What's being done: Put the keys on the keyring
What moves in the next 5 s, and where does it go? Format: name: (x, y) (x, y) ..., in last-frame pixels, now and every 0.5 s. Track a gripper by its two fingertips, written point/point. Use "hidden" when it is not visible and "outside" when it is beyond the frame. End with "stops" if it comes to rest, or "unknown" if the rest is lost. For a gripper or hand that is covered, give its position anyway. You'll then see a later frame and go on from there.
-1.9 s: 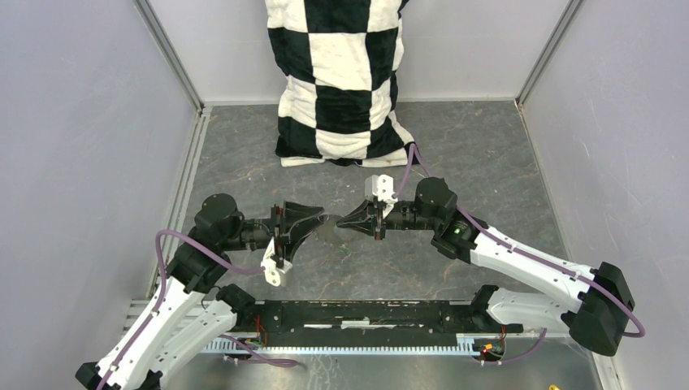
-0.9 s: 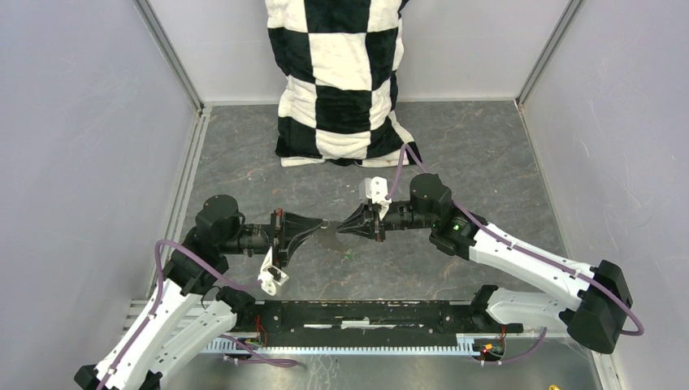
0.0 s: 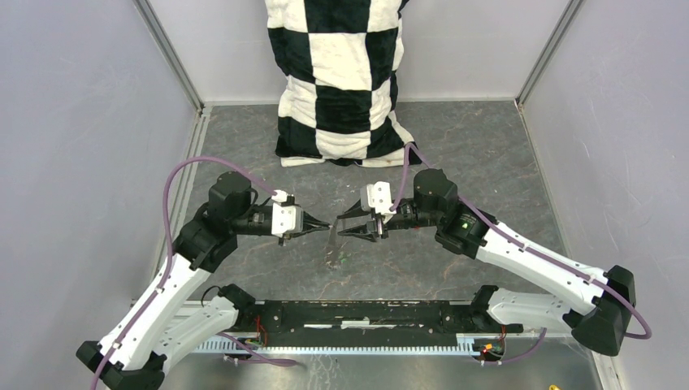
large metal keyring holder: (333, 241) (339, 239) (341, 244) (341, 244) (339, 241) (337, 244) (336, 253) (329, 256) (331, 254) (333, 251) (337, 237)
key with green tag: (331, 263) (346, 256) (345, 261) (342, 263) (338, 264) (343, 265) (336, 274) (316, 285) (320, 283) (324, 281) (331, 267)
robot's left gripper: (330, 227)/(330, 227) (330, 226)/(330, 226) (329, 213)/(329, 239) (329, 221)/(329, 236) (334, 224)/(334, 233) (333, 234)/(333, 234) (328, 243)/(328, 243) (329, 242)/(329, 242) (328, 235)/(328, 235) (331, 232)/(331, 232) (335, 220)/(335, 220)
robot's right gripper: (338, 232)/(337, 219) (334, 227)/(333, 220) (332, 222)/(332, 222) (339, 225)/(339, 225) (335, 227)/(335, 227) (332, 231)/(332, 229) (352, 233)/(352, 209) (347, 240)/(346, 223) (345, 243)/(344, 225) (342, 239)/(341, 220) (348, 230)/(350, 208)

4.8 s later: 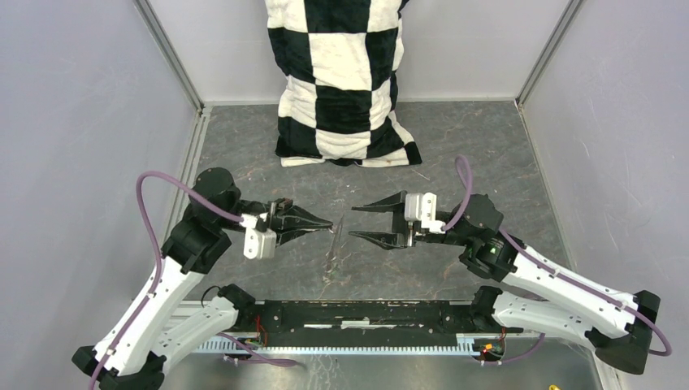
large metal keyring holder: (335, 245) (340, 221) (337, 201) (332, 196) (330, 195) (334, 200) (338, 204) (340, 211) (339, 223) (331, 231) (334, 230)
key with green tag: (327, 276) (338, 249) (335, 229) hidden hidden hidden hidden hidden (360, 233) (326, 252) (335, 253)
robot's left gripper: (333, 226)/(333, 226) (337, 209)/(337, 209) (328, 188)/(328, 188) (321, 176)/(321, 176) (317, 173)/(317, 173) (315, 176)/(315, 176) (321, 190)/(321, 190) (331, 200)/(331, 200) (332, 212)/(332, 212) stops
robot's right gripper: (349, 230)/(351, 208) (342, 230)/(345, 206) (336, 220)/(349, 193) (319, 222)/(335, 196) (323, 201)/(341, 184) (341, 187)/(341, 187) (343, 201)/(351, 191) (344, 207)/(347, 194) (332, 218)/(332, 206) (337, 219)/(337, 204) (332, 212)/(331, 203)

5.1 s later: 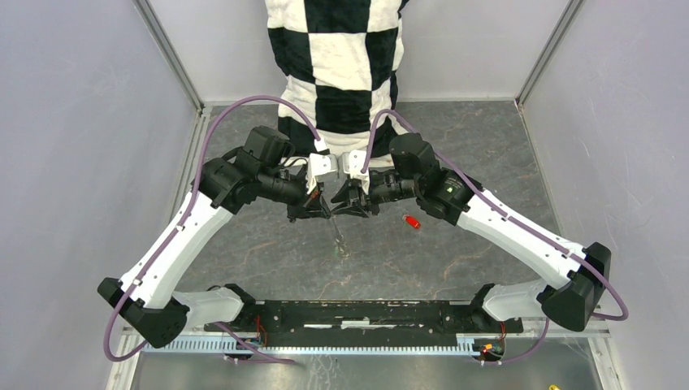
key with green tag: (341, 251) (344, 248) (323, 257) (339, 250) (339, 254) (330, 262) (341, 254) (334, 260) (335, 255) (344, 253) (346, 255)
robot's left gripper: (331, 216)/(331, 216) (330, 218)/(330, 218) (328, 217)/(328, 217) (328, 214)/(328, 214) (328, 213)/(328, 213) (331, 213)/(331, 213) (331, 214)/(331, 214) (331, 214)/(331, 214) (330, 212)/(331, 217) (332, 218)/(334, 233) (339, 208)/(340, 228)
robot's right gripper: (332, 211)/(331, 203) (333, 214)/(332, 206) (330, 213)/(330, 210) (329, 209)/(328, 207) (329, 209)/(329, 209) (333, 214)/(333, 214) (334, 212)/(334, 205) (333, 211)/(332, 207) (337, 212)/(337, 212) (345, 208)/(345, 208) (348, 209)/(348, 209)

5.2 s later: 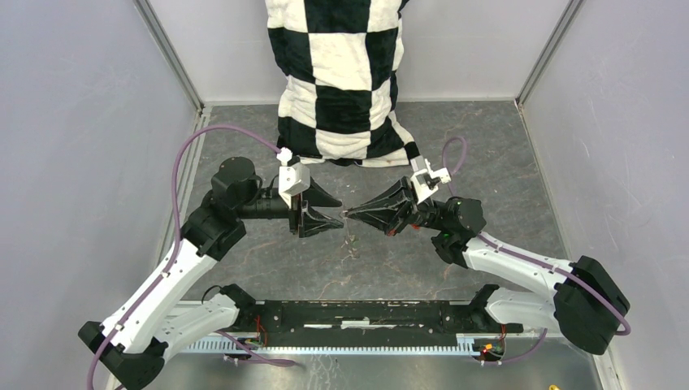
large metal keyring holder: (347, 228) (343, 228) (340, 228) (340, 234) (343, 242) (344, 242) (344, 238) (340, 247) (334, 244) stops
key with green tag: (352, 246) (342, 242) (332, 238) (332, 248) (339, 270) (343, 268) (345, 260) (351, 274) (336, 263) stops
robot's left gripper: (342, 205)/(344, 223) (344, 218)/(344, 218) (342, 213)/(343, 221) (335, 208)/(337, 216) (341, 220)/(341, 223) (342, 226)/(342, 229) (342, 229)/(342, 229) (336, 235)/(336, 235) (332, 234)/(332, 234) stops
robot's right gripper: (346, 212)/(346, 212) (343, 215)/(343, 215) (344, 217)/(344, 217) (346, 216)/(346, 216) (344, 219)/(344, 219) (344, 218)/(344, 218) (341, 221)/(341, 221) (340, 227)/(340, 222) (331, 224)/(331, 212) (331, 232)/(330, 224) (332, 227)/(332, 227)

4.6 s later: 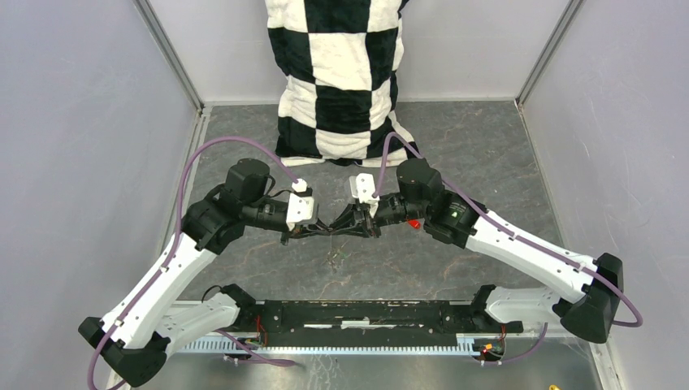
key with green tag: (335, 260) (333, 266) (342, 272) (348, 265) (343, 266) (337, 269) (333, 269) (326, 277) (318, 277) (324, 272) (335, 268)
robot's left gripper: (331, 233)/(331, 233) (331, 228)/(330, 236) (332, 216)/(333, 241) (337, 222)/(337, 236) (338, 230)/(338, 230) (336, 233)/(336, 233) (333, 233)/(333, 233) (324, 240)/(324, 240) (322, 245)/(322, 245) (327, 240)/(327, 240) (329, 240)/(329, 240)
robot's right gripper: (331, 231)/(330, 227) (335, 229)/(335, 229) (340, 230)/(340, 230) (342, 227)/(342, 227) (337, 226)/(337, 226) (334, 229)/(334, 229) (332, 239)/(331, 231) (340, 234)/(340, 218) (353, 221)/(367, 191) (395, 222)/(418, 212) (405, 218)/(416, 214)

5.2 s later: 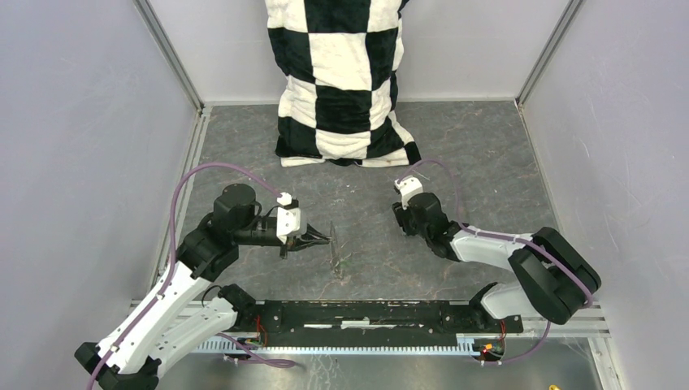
large metal keyring holder: (335, 249) (329, 251) (332, 247) (336, 243) (334, 236) stops
key with green tag: (340, 266) (326, 278) (333, 270) (340, 263) (336, 251) (337, 250) (334, 245) stops
key with red tag: hidden hidden hidden (388, 224) (357, 227) (339, 235) (336, 231) stops
robot's left gripper: (330, 240)/(330, 240) (329, 238)/(329, 238) (329, 238)/(329, 238) (331, 233)/(331, 233) (331, 223)/(331, 223) stops
robot's right gripper: (400, 218)/(411, 213) (402, 215)/(408, 212) (405, 213)/(405, 213) (389, 215)/(389, 215) (357, 219)/(357, 219) (336, 227)/(336, 227) (335, 219)/(335, 219) (333, 217)/(333, 217) stops

